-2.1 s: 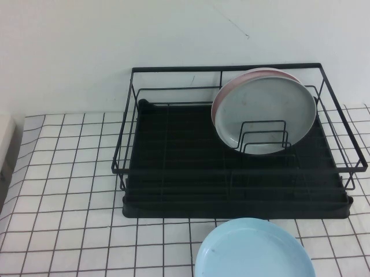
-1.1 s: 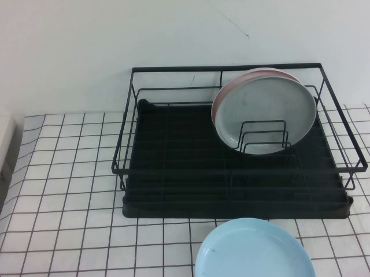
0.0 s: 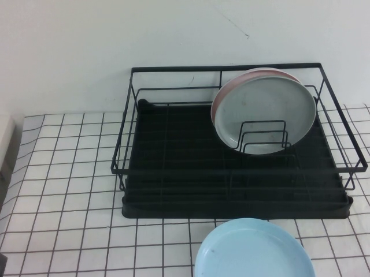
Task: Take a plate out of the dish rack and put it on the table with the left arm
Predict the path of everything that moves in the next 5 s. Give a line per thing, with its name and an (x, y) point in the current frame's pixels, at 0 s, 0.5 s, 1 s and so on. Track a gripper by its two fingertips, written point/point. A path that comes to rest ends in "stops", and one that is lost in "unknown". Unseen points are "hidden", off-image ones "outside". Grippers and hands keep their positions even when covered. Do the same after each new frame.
grey plate: (265, 115) (265, 115) (265, 115) (265, 115) (265, 115) (265, 115) (265, 115) (265, 115) (265, 115) (265, 115) (267, 99)
robot's left gripper: outside (45, 233)/(45, 233) (119, 132)/(119, 132) (228, 103)/(230, 105) (228, 79)/(235, 92) (224, 78)/(231, 91) (224, 84)/(232, 96) (224, 77)/(231, 90) (233, 83)/(240, 95) (233, 87)/(240, 100) (237, 90)/(240, 94)

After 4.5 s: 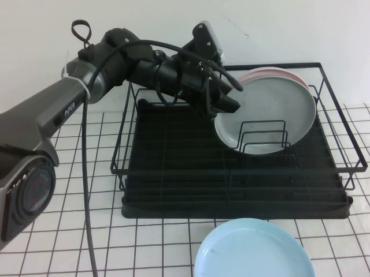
grey plate: (265, 115) (267, 99) (268, 82) (269, 65) (269, 174) (266, 261) (258, 266) (255, 268) (256, 271) stops
robot's left gripper: (233, 87)/(240, 100) (237, 90)/(240, 94) (240, 55)/(243, 59) (230, 30)/(232, 32) (212, 137)/(215, 139) (222, 227)/(225, 228) (217, 236)/(220, 237) (207, 234)/(229, 241) (195, 187)/(208, 195) (153, 204)/(153, 205) (135, 222)/(135, 222)

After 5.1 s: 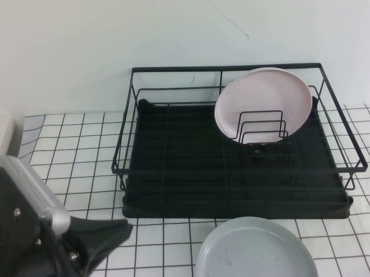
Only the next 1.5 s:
robot's left gripper: (133, 218)/(133, 218) (34, 225)/(34, 225) outside outside

